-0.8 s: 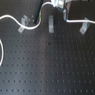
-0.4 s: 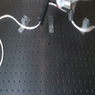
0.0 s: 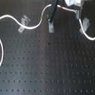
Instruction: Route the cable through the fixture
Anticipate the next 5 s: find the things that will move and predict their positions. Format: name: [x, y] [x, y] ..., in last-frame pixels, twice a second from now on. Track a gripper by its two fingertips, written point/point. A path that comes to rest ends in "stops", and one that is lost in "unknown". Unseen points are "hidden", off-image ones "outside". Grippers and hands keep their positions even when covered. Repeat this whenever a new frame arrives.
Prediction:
robot gripper: [78, 19]/[78, 17] [84, 17]/[84, 16] [88, 15]/[88, 14] [84, 16]/[84, 15] [83, 17]/[83, 15] [82, 17]/[82, 16] [82, 17]/[81, 16] [83, 17]/[82, 16] [83, 18]/[82, 16] [83, 19]/[82, 17] [82, 19]/[81, 18]

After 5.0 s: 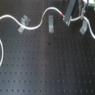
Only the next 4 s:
robot gripper: [82, 19]/[81, 18] [82, 21]/[81, 19] [82, 22]/[81, 20] [82, 23]/[81, 22] [84, 23]/[83, 22] [84, 23]/[83, 21] [81, 23]/[80, 22] [77, 24]/[76, 23] [75, 25]/[74, 23]

